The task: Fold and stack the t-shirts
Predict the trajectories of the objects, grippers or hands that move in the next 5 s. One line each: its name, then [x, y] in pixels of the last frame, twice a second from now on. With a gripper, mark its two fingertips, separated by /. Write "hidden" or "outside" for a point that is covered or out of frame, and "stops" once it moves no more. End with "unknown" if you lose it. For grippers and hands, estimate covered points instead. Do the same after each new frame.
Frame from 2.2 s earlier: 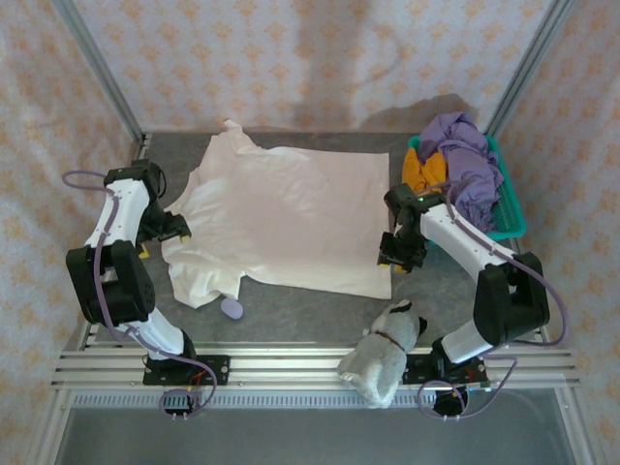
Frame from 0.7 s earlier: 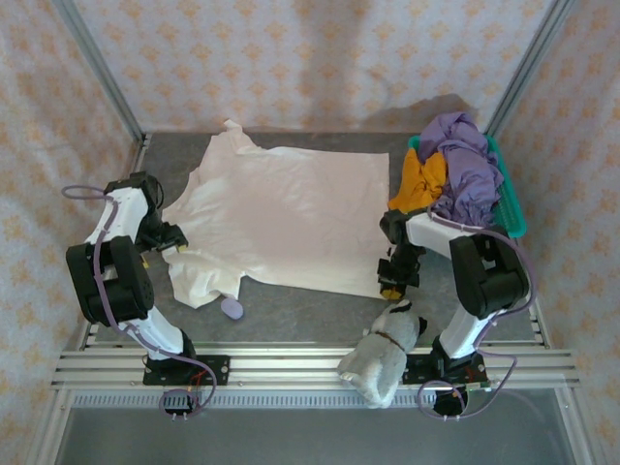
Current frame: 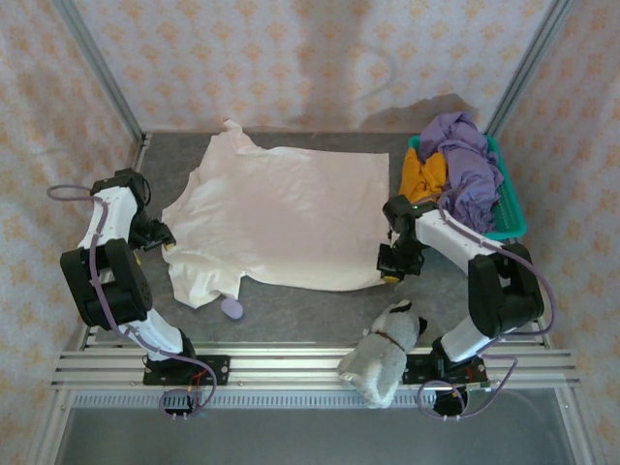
pale pink t-shirt: [278, 218] [278, 217] [278, 217] [278, 218] [276, 219] [277, 213] [276, 206] stops
robot's left gripper: [139, 262]/[165, 250] [146, 256]/[165, 247] [162, 259]/[171, 254] [165, 257]/[165, 257] [162, 263]/[162, 263] [167, 229]/[167, 229] [172, 218]/[172, 218] [174, 214]/[174, 214] [178, 211]/[178, 211] [169, 214]/[181, 207] [161, 237]/[176, 227]
robot's right gripper: [387, 279]/[387, 279] [388, 275]/[388, 275] [388, 275]/[388, 275] [389, 276]/[389, 276] [394, 288]/[394, 288] [391, 270]/[391, 270] [389, 247]/[389, 247] [393, 237]/[393, 237] [391, 226]/[391, 226] [385, 223]/[395, 229] [366, 217]/[380, 224]

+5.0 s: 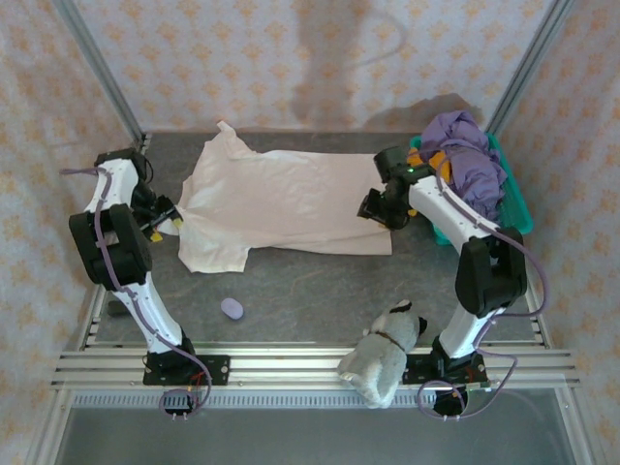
robot's left gripper: [162, 238]/[177, 228] [172, 260]/[185, 252] [179, 263]/[188, 257] [185, 263]/[190, 260] [186, 249]/[186, 249] [196, 202]/[196, 202] [203, 185]/[203, 185] [213, 172]/[213, 172] [208, 166]/[215, 158] [214, 196]/[228, 180] [222, 193]/[234, 176]
robot's right gripper: [365, 218]/[379, 224] [274, 242]/[288, 245] [239, 261]/[250, 263] [237, 263]/[243, 265] [240, 262]/[240, 262] [249, 219]/[249, 219] [259, 206]/[259, 206] [263, 196]/[263, 196] [267, 181]/[277, 188] [288, 179]/[301, 185] [308, 191]/[321, 197]

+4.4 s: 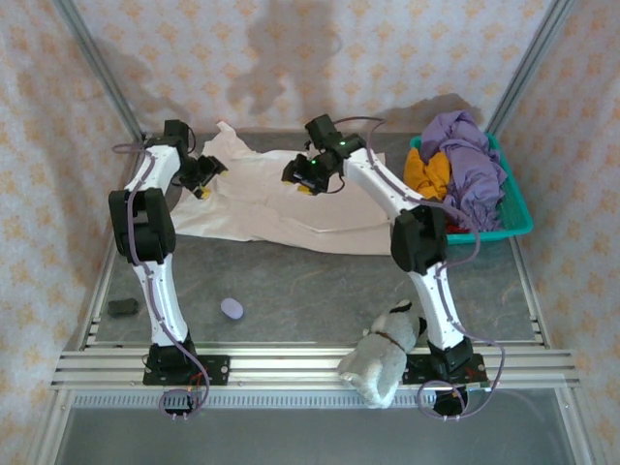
robot's left gripper: [210, 191]/[223, 176] [220, 193]/[233, 176] [231, 177]/[242, 160] [241, 168]/[254, 152] [268, 220]/[286, 207] [285, 222]/[303, 209] [294, 214]/[310, 200] [299, 200]/[316, 186] [311, 234]/[330, 222] [326, 215]/[343, 202] [236, 196]/[254, 180]
robot's right gripper: [286, 183]/[298, 189] [302, 189]/[316, 195] [317, 188]/[330, 195] [326, 205]/[340, 212] [335, 230]/[348, 237] [344, 212]/[355, 221] [351, 193]/[362, 202] [352, 213]/[364, 222] [352, 215]/[363, 224] [354, 218]/[366, 227] [354, 231]/[365, 241]

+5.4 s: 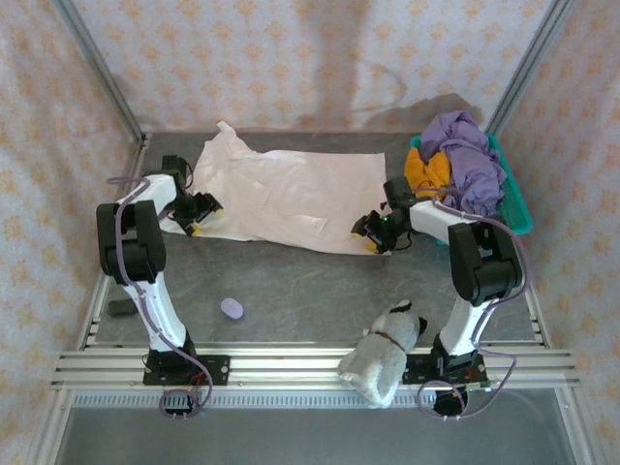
pale pink t-shirt: [279, 196] [277, 199] [276, 206] [274, 213] [273, 221] [273, 221] [273, 222] [275, 225] [277, 228] stops
robot's left gripper: [200, 230]/[218, 214] [192, 236]/[210, 221] [182, 259]/[203, 243] [151, 244]/[171, 233] [153, 253]/[170, 247] [161, 259]/[164, 258] [156, 255]/[157, 254] [154, 274]/[154, 274] [155, 284]/[156, 284] [141, 257]/[154, 250] [180, 182]/[196, 172]
robot's right gripper: [354, 236]/[366, 246] [357, 243]/[368, 253] [365, 256]/[377, 267] [363, 255]/[376, 265] [360, 255]/[372, 265] [360, 256]/[372, 266] [360, 265]/[371, 276] [361, 265]/[373, 276] [369, 266]/[381, 277] [372, 244]/[385, 255] [368, 199]/[382, 206]

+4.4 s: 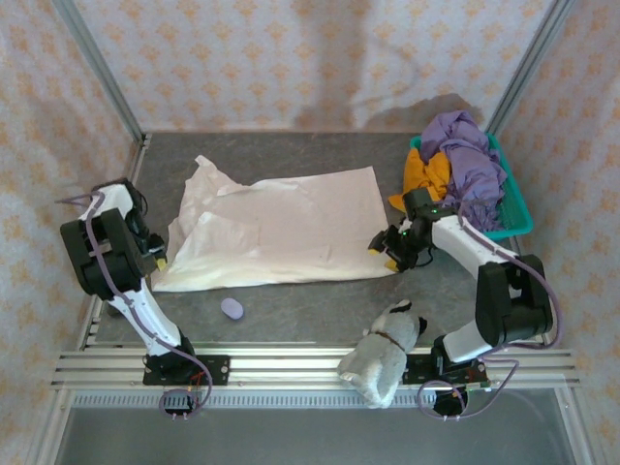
robot's left gripper: [146, 276]/[158, 271] [167, 183]/[185, 174] [191, 171]/[203, 160] [192, 161]/[200, 152] [188, 161]/[194, 153] [194, 161]/[198, 155] [197, 162]/[198, 160] [199, 167]/[199, 166] [201, 164]/[201, 164] [201, 163]/[201, 163] [197, 156]/[197, 156]
robot's right gripper: [372, 253]/[385, 264] [370, 208]/[384, 216] [365, 185]/[380, 192] [364, 182]/[378, 189] [364, 182]/[378, 189] [364, 183]/[378, 189] [363, 184]/[378, 191] [365, 159]/[379, 165] [365, 166]/[376, 169] [366, 168]/[371, 168] [368, 168]/[368, 168]

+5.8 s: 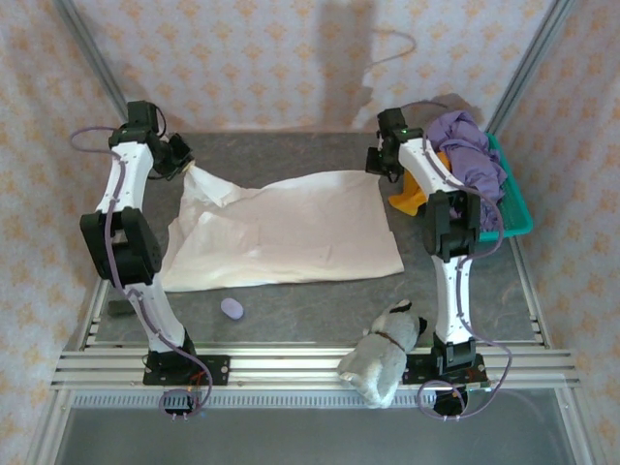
pale pink t-shirt: [278, 232] [277, 242] [277, 245] stops
robot's left gripper: [190, 162]/[190, 162] [182, 192]/[183, 192] [185, 221]/[185, 221] [188, 243]/[188, 243] [187, 228]/[188, 228] [189, 229]/[189, 229] [190, 233]/[191, 232] [187, 231]/[188, 231] [186, 252]/[186, 252] [180, 267]/[188, 259] [174, 205]/[187, 200]
robot's right gripper: [376, 170]/[376, 170] [386, 195]/[386, 195] [390, 224]/[390, 224] [389, 236]/[396, 238] [311, 230]/[322, 229] [231, 247]/[242, 246] [220, 255]/[230, 255] [229, 258]/[229, 258] [244, 262]/[244, 262] [247, 268]/[258, 268] [280, 225]/[293, 228]

